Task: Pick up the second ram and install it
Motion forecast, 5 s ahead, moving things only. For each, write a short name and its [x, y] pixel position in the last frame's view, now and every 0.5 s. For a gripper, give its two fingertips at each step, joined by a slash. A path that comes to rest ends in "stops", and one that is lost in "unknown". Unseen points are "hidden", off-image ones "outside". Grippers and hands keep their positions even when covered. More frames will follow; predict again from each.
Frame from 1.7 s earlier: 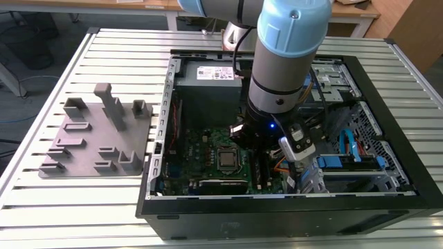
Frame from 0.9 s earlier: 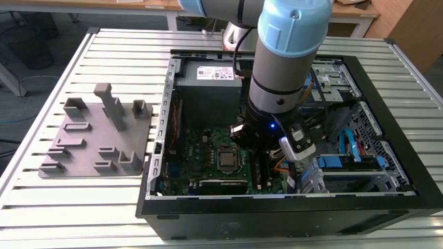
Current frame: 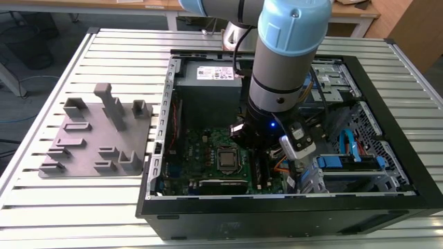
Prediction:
gripper: [258, 155]/[256, 155] [257, 156]/[256, 156] [257, 156]/[255, 156] [257, 156]/[255, 156] [257, 156]/[255, 156] [260, 154]/[254, 154] [261, 148]/[256, 148] [259, 141]/[259, 141] stops

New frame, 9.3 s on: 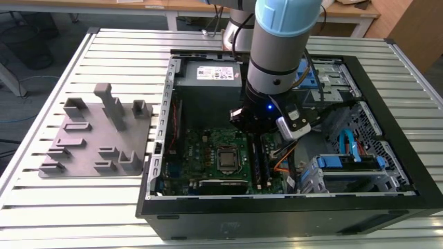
gripper: [255, 141]/[255, 141] [256, 139]/[256, 139] [256, 144]/[256, 144] [257, 151]/[257, 151] [258, 159]/[258, 159] [258, 162]/[258, 162] [258, 165]/[257, 165] [258, 165]/[258, 165] [259, 161]/[259, 161] [259, 157]/[259, 157] [258, 151]/[258, 151]

